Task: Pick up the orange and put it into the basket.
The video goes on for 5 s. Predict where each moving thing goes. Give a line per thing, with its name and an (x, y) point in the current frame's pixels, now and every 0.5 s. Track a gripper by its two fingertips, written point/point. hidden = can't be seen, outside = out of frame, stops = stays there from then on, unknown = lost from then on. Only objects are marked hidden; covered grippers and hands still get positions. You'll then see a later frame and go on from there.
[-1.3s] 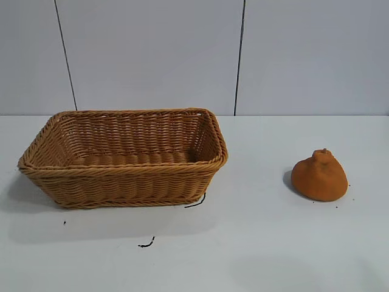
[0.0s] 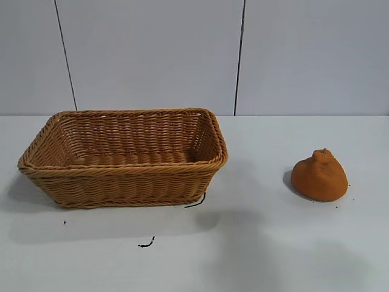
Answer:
orange with knobby top: (320, 176) (320, 176) (320, 176) (320, 174) (315, 133) (307, 72) (246, 98) (177, 137) (142, 159) stops
black robot gripper: outside (325, 118)/(378, 120) (314, 154)/(364, 156) (318, 179)/(347, 175) (320, 138)/(337, 130) (313, 76)/(329, 66) (244, 102)/(270, 91) (167, 140)/(204, 129) (123, 139)/(175, 128) (215, 88)/(264, 80) (301, 75)/(352, 72)

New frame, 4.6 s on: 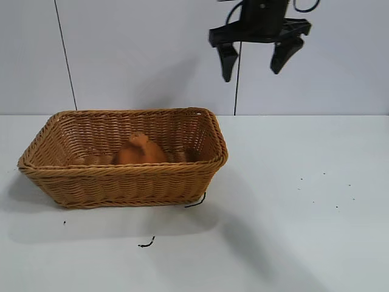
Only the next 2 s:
black robot gripper: (227, 82)/(275, 74) (308, 75)/(359, 72) outside outside outside

